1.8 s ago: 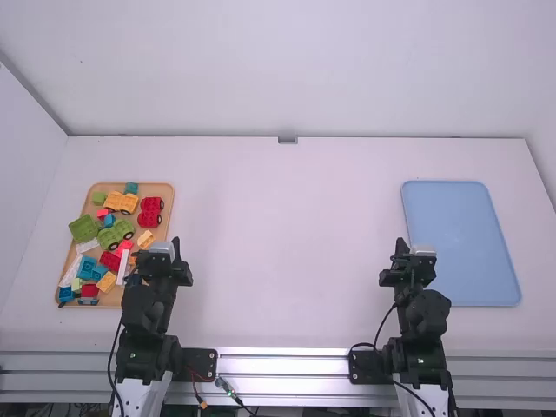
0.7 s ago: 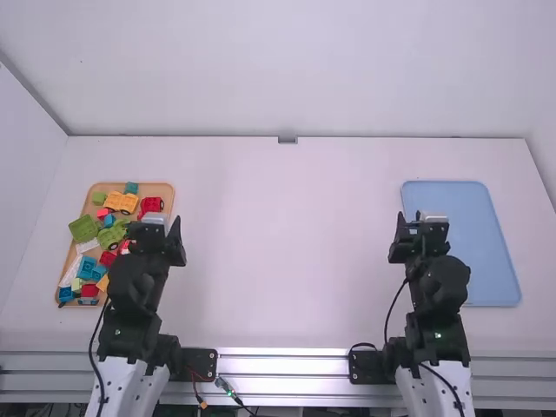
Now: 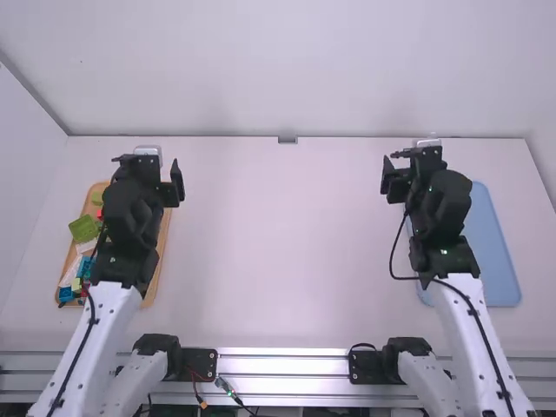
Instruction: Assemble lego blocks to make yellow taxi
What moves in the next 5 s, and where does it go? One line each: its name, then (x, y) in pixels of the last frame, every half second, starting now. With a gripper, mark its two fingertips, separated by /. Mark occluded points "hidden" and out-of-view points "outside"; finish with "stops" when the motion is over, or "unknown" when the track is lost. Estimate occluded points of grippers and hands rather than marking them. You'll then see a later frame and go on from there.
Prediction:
yellow wheeled car base: hidden (121, 202) (121, 202) (121, 202) (122, 203) (122, 203) (123, 203) (126, 200) (163, 205) (247, 229) (284, 252)
robot's left gripper: (141, 161)/(176, 161) (121, 117)/(161, 113) (100, 161)/(130, 140) (106, 195)/(126, 168) (122, 212)/(135, 185) (120, 216)/(132, 192) (121, 215)/(132, 195) (122, 212)/(131, 199) (145, 179)/(161, 169) (257, 201)/(270, 213) (278, 245)/(276, 261)
robot's right gripper: (384, 157)/(419, 152) (364, 131)/(406, 119) (362, 127)/(404, 114) (360, 129)/(403, 116) (350, 131)/(392, 117) (351, 131)/(392, 117) (350, 134)/(391, 119) stops

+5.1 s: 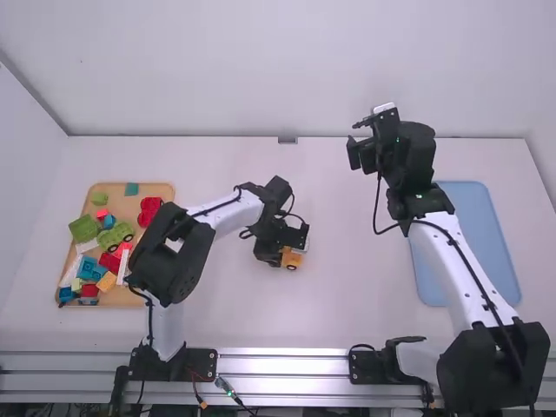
robot's left gripper: (281, 247)/(278, 264) (277, 245)/(277, 262) (275, 230)/(277, 261) (173, 189)/(208, 186) (125, 233)/(148, 204) (121, 253)/(138, 221) (103, 271)/(123, 239) (83, 266)/(122, 253) (94, 253)/(125, 267) (102, 269)/(118, 277) (103, 273)/(120, 281)

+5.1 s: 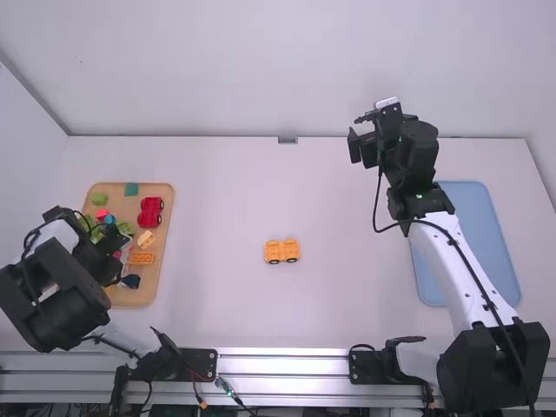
white ladder piece: (123, 267) (119, 264) (117, 265) (117, 265) (118, 264) (118, 264) (118, 262) (119, 259) (120, 258) (121, 257) (125, 254)
dark blue block: (131, 281) (122, 282) (122, 282) (121, 282) (121, 281) (122, 280) (121, 279) (120, 278) (119, 277) (119, 275) (121, 271)
robot's left gripper: (104, 274)/(118, 282) (101, 273)/(115, 281) (89, 277)/(105, 281) (88, 279)/(108, 283) (84, 278)/(112, 282) (88, 275)/(106, 276) (88, 282)/(109, 283) (93, 284)/(112, 284) (96, 283)/(109, 283) (94, 283)/(100, 283) (97, 270)/(106, 272)

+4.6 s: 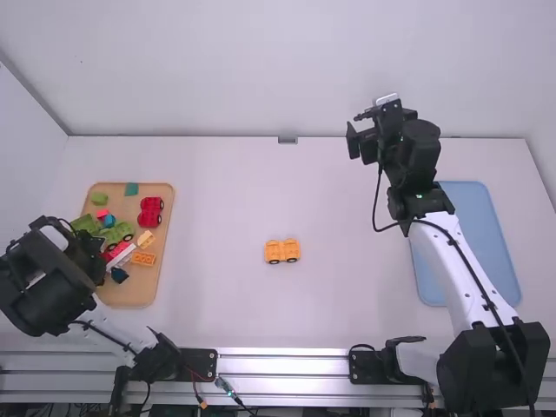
light yellow block: hidden hidden hidden (202, 178) (262, 165) (280, 175) (280, 178) (279, 178) (296, 181) (314, 205) (326, 242)
white ladder piece: (121, 257) (126, 253) (129, 250) (129, 250) hidden hidden hidden hidden hidden hidden hidden
robot's left gripper: (93, 283)/(100, 283) (98, 265)/(107, 267) (111, 217)/(120, 218) (205, 176)/(210, 183) (267, 166)/(269, 173) (283, 178)/(284, 186) (284, 180)/(283, 188) (284, 179)/(283, 187) (281, 174)/(283, 200) (232, 161)/(256, 175) (223, 155)/(249, 166)
robot's right gripper: (349, 123)/(391, 107) (348, 121)/(390, 105) (337, 114)/(377, 101) (305, 135)/(331, 121) (288, 173)/(296, 145) (272, 185)/(274, 163) (280, 183)/(281, 167) (278, 181)/(278, 172) (283, 170)/(288, 163) (313, 199)/(323, 195) (320, 233)/(330, 235)

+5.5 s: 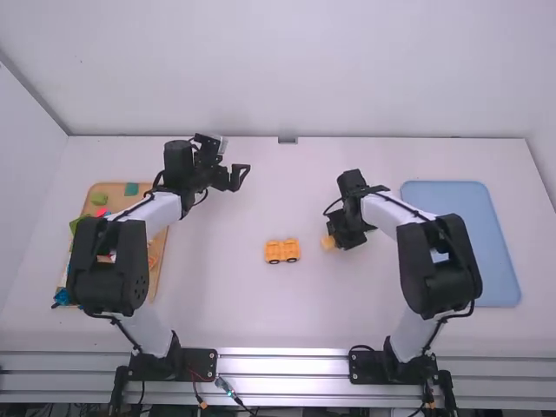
robot's left gripper: (223, 157)/(249, 167) (223, 157)/(249, 166) (223, 158)/(249, 167) (223, 160)/(249, 168) (223, 161)/(249, 169) (223, 161)/(249, 169) (224, 165)/(249, 173) (243, 177)/(260, 196) (270, 208)/(274, 241) (270, 218)/(276, 251) (271, 220)/(276, 253)
robot's right gripper: (331, 235)/(336, 244) (326, 235)/(329, 244) (326, 237)/(328, 246) (321, 229)/(326, 257) (320, 223)/(330, 252) (320, 189)/(332, 207) (322, 193)/(334, 167) (325, 223)/(330, 192) (319, 246)/(316, 213) (322, 254)/(320, 228) (320, 253)/(321, 231)

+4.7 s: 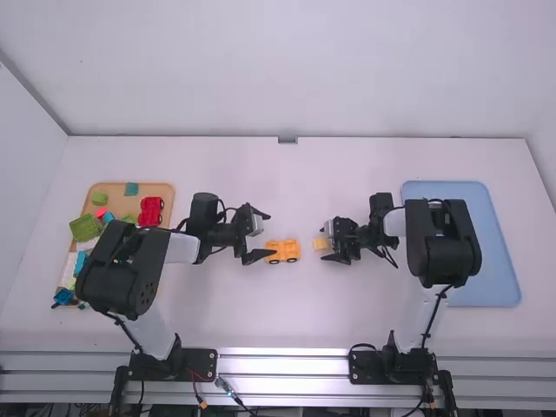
light yellow block: (321, 243) (321, 243) (321, 245) (318, 245) (306, 243) (292, 246) stops
robot's left gripper: (270, 218)/(276, 251) (271, 220)/(276, 253) (271, 222)/(276, 255) (278, 230)/(282, 263) (282, 237)/(284, 257) stops
robot's right gripper: (321, 257)/(320, 231) (320, 253)/(321, 232) (320, 250)/(320, 240) (319, 252)/(319, 245) (305, 248)/(304, 239) (292, 253)/(291, 245) (294, 248)/(293, 240) stops

